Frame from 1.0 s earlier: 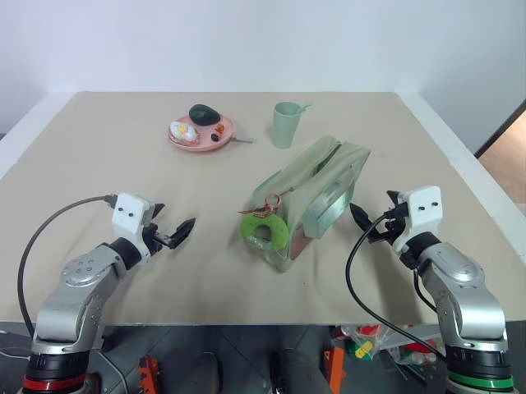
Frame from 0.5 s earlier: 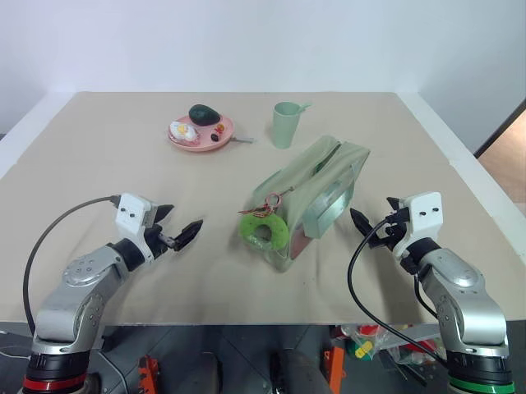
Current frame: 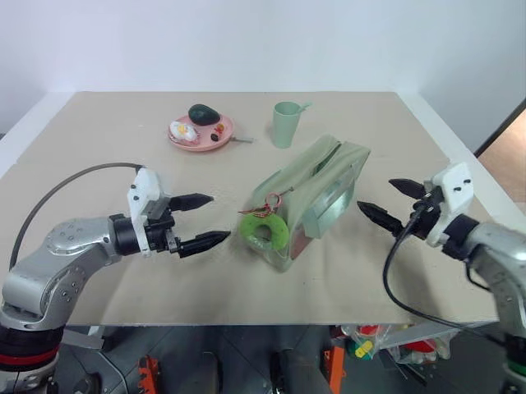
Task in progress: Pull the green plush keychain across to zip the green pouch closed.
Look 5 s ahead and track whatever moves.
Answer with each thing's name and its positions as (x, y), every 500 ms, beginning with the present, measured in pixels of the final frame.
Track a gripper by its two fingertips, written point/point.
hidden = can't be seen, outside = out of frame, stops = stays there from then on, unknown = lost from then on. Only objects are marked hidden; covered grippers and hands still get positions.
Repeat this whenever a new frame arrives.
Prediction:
green zippered pouch: (306, 199) (302, 196) (296, 195) (288, 195) (284, 199) (298, 185) (292, 190) (293, 191) (292, 191) (291, 190) (287, 189)
green plush keychain: (265, 230) (259, 227) (248, 223) (229, 221) (216, 213) (226, 187) (215, 182) (215, 179) (215, 175) (217, 170) (214, 169)
left gripper: (214, 199)/(231, 232) (231, 202)/(249, 239) (230, 198)/(249, 235) (217, 193)/(239, 227) (205, 190)/(228, 221) (200, 184)/(218, 215) (221, 204)/(235, 242) (225, 203)/(240, 241) (216, 198)/(233, 231) (188, 178)/(212, 201) (175, 169)/(193, 178)
right gripper: (389, 181)/(357, 202) (362, 147)/(345, 180) (353, 141)/(343, 169) (353, 155)/(349, 168) (355, 172)/(353, 178) (366, 166)/(362, 170) (355, 181)/(352, 185) (365, 178)/(347, 198) (365, 171)/(354, 188) (354, 176)/(348, 184) (345, 179)/(341, 184)

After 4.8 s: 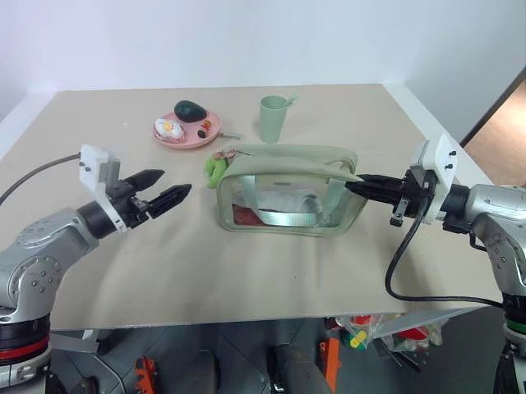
green plush keychain: (216, 169) (211, 170) (212, 170) (220, 124) (256, 131) (267, 147) (260, 146) (260, 145) (263, 143) (261, 141) (250, 138)
left gripper: (164, 172)/(192, 185) (190, 166)/(193, 167) (208, 166)/(210, 167) (212, 116)/(216, 119) (250, 123)/(252, 126) (239, 147)/(251, 166) (218, 158)/(233, 180) (224, 168)/(232, 179) (229, 174)/(233, 177) stops
right gripper: (348, 180)/(344, 185) (340, 179)/(337, 184) (340, 179)/(337, 185) (341, 178)/(338, 184) (340, 178)/(336, 184) (339, 176)/(335, 181) (324, 155)/(317, 172) (301, 124)/(289, 159) (265, 116)/(251, 163) (265, 139)/(260, 153) (256, 141)/(252, 148)

